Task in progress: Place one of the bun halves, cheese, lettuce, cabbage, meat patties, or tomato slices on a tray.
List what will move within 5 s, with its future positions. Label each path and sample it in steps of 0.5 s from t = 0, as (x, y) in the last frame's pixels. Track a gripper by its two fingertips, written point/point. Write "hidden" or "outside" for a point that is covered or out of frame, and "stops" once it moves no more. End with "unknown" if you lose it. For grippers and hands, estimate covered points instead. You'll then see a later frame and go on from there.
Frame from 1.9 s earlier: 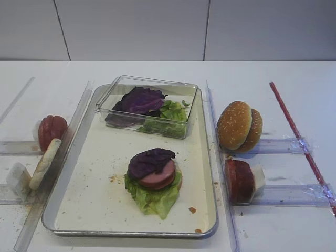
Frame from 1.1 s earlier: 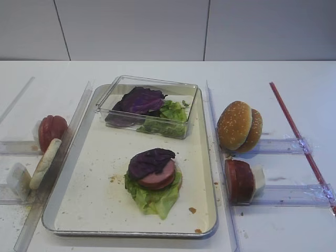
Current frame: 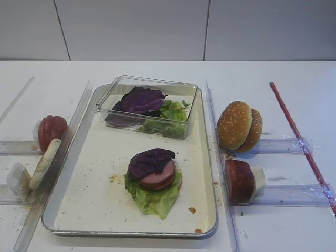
sesame bun top: (234, 125) (234, 125) (234, 125) (234, 125) (234, 125) (234, 125) (233, 125) (232, 125) (228, 123) stops
robot's right gripper: outside outside outside (284, 79)/(327, 88) (227, 94)/(264, 98) (219, 104)/(253, 107) (210, 107)/(243, 113) (203, 113)/(235, 119) (205, 120)/(228, 124) (214, 121)/(224, 123) (215, 122)/(224, 124)

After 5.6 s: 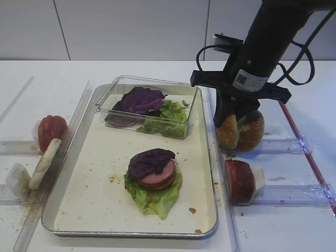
sesame bun top: (227, 125) (227, 126) (228, 128) (222, 110) (220, 103) (204, 100) (178, 100) (136, 110) (125, 136) (137, 136) (139, 141)
robot's right gripper: (217, 124)/(225, 126) (217, 125)/(226, 126) (219, 128)/(227, 129) (213, 110)/(221, 111) (212, 103)/(219, 104) (201, 88)/(209, 90) (170, 94)/(178, 97) (127, 104)/(134, 109) (119, 129)/(125, 134) (129, 133)/(135, 137) (131, 138)/(137, 142)

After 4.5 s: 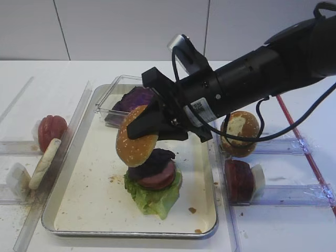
sesame bun top: (137, 136) (139, 141) (142, 147) (146, 153) (148, 158) (149, 161) stops
robot's right gripper: (130, 133)/(136, 137) (131, 139)/(137, 143) (141, 136)/(146, 140) (141, 147)/(147, 152) (146, 155)/(152, 160) (144, 155)/(159, 166) (153, 155)/(171, 164) (163, 144)/(183, 152) (178, 116)/(199, 121) (198, 102)/(220, 105) (222, 90)/(246, 90)

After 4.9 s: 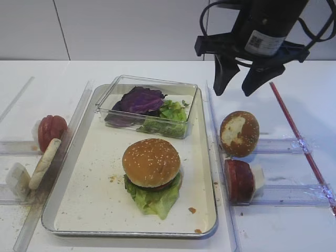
robot's right gripper: (219, 92)/(242, 92) (272, 86)/(297, 88) (316, 91)/outside outside outside outside stops

